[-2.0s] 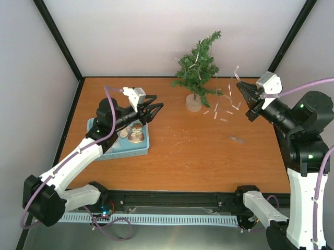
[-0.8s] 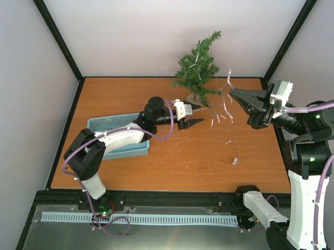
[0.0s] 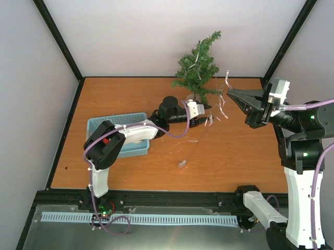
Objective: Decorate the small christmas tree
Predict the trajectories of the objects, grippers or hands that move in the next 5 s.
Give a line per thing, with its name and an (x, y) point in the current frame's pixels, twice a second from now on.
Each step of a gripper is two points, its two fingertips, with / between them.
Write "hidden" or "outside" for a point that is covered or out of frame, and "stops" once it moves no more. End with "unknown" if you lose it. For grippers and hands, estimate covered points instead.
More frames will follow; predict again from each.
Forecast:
string lights with clear battery box: (211, 100) (219, 99) (215, 98) (213, 90) (211, 82) (207, 70) (203, 61) (203, 62) (202, 66) stops
robot's left gripper: (211, 108)/(213, 118) (211, 111)/(212, 111) (200, 96)/(200, 97) (183, 81)/(183, 82) (172, 72)/(172, 72) (171, 69)/(171, 69) (169, 70)/(169, 70) (170, 69)/(170, 69) (166, 71)/(171, 73) (167, 61)/(172, 68) (176, 73)/(178, 80)
robot's right gripper: (228, 90)/(228, 90) (229, 91)/(229, 90) (237, 78)/(238, 78) (237, 71)/(237, 70) (237, 56)/(237, 55) (235, 31)/(235, 30) (238, 1)/(238, 1) (229, 3)/(229, 3) (227, 14)/(227, 14) (223, 20)/(224, 20) (223, 20)/(224, 19)

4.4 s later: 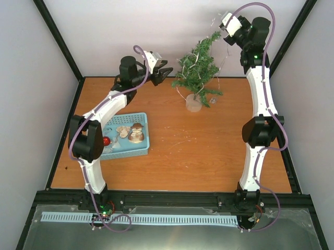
string lights with clear battery box: (202, 68) (202, 68) (202, 68) (202, 68) (202, 68) (201, 69) (201, 69) (203, 71) (207, 73) stops
robot's left gripper: (166, 62)/(172, 69) (176, 72)/(178, 79) (178, 78)/(179, 81) (179, 72)/(179, 72) (171, 58)/(171, 58) (169, 54)/(169, 54) (169, 57)/(169, 57) (169, 55)/(170, 55) (168, 61)/(171, 62) (165, 80)/(168, 81) (177, 86)/(180, 86)
robot's right gripper: (224, 20)/(224, 19) (223, 20)/(224, 19) (224, 19)/(224, 19) (226, 19)/(227, 19) (236, 15)/(237, 15) (237, 17)/(237, 17) (233, 30)/(233, 30) (241, 38)/(241, 37) (249, 46)/(249, 46) (247, 46)/(248, 46) (238, 46)/(238, 46)

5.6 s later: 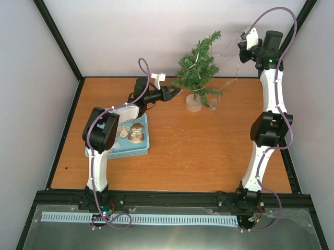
string lights with clear battery box: (208, 74) (208, 74) (208, 73) (207, 76) (204, 79) (202, 80) (200, 80) (201, 79) (201, 79) (201, 80) (201, 82)
robot's left gripper: (177, 89)/(180, 90) (180, 94)/(182, 94) (180, 86)/(180, 86) (179, 81)/(179, 81) (179, 79)/(180, 79) (174, 81)/(177, 82) (168, 87)/(173, 89) (160, 87)/(166, 92) (148, 92)/(156, 99) (145, 97)/(153, 105) (149, 100)/(156, 106)
robot's right gripper: (237, 46)/(238, 45) (237, 46)/(238, 45) (238, 47)/(238, 47) (243, 59)/(243, 58) (232, 79)/(233, 79) (224, 87)/(225, 87) (210, 99)/(212, 99) (213, 104)/(218, 103) (217, 103)/(224, 104) (217, 102)/(217, 102) (217, 96)/(218, 96)

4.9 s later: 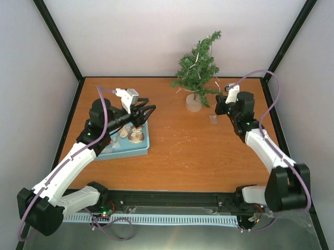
string lights with clear battery box: (201, 82) (204, 83) (209, 82) (211, 81) (208, 81) (196, 81) (195, 82) (194, 81) (191, 81) (187, 81) (186, 78)
robot's left gripper: (149, 100)/(155, 107) (151, 99)/(158, 106) (152, 100)/(158, 106) (152, 99)/(158, 106) (153, 99)/(159, 106) (161, 106)/(166, 114) (176, 112)/(181, 122) (188, 115)/(190, 120) (182, 115)/(183, 117) (161, 101)/(162, 102) (152, 76)/(154, 76)
robot's right gripper: (217, 97)/(217, 97) (226, 94)/(227, 94) (244, 95)/(244, 95) (264, 85)/(265, 85) (240, 82)/(240, 82) (199, 89)/(199, 89) (192, 87)/(192, 87) (192, 84)/(193, 84) (193, 88)/(198, 86) (192, 97)/(210, 89) (198, 94)/(220, 85)

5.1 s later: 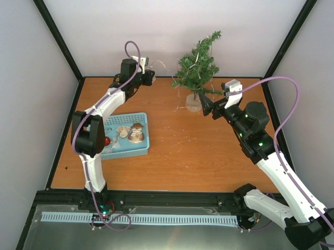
robot's left gripper: (151, 73)/(153, 73) (142, 76)/(144, 76) (131, 63)/(132, 62) (145, 51)/(146, 50) (153, 61)/(155, 61) (159, 49)/(160, 49) (176, 55)/(177, 55) (178, 45)/(180, 46) (183, 50)/(187, 52) (183, 50)/(188, 53) (180, 48)/(185, 51)
robot's right gripper: (200, 94)/(221, 84) (202, 94)/(225, 84) (204, 93)/(227, 84) (202, 93)/(225, 84) (184, 73)/(197, 61) (184, 79)/(197, 67) (189, 85)/(203, 72) (192, 88)/(206, 75) (191, 89)/(206, 75) stops

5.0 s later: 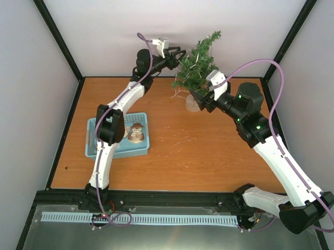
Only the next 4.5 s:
robot's left gripper: (180, 48)/(185, 52) (179, 51)/(185, 54) (177, 50)/(184, 54) (175, 49)/(184, 54) (173, 48)/(181, 53) (168, 47)/(175, 50) (167, 53)/(175, 56) (156, 72)/(164, 72) (161, 77)/(168, 77) (157, 86)/(164, 87)
robot's right gripper: (190, 91)/(205, 76) (191, 91)/(207, 76) (191, 92)/(207, 77) (191, 92)/(207, 77) (191, 93)/(206, 78) (191, 93)/(206, 78) (191, 92)/(206, 78) (197, 92)/(215, 85) (203, 59)/(221, 58) (192, 47)/(209, 46)

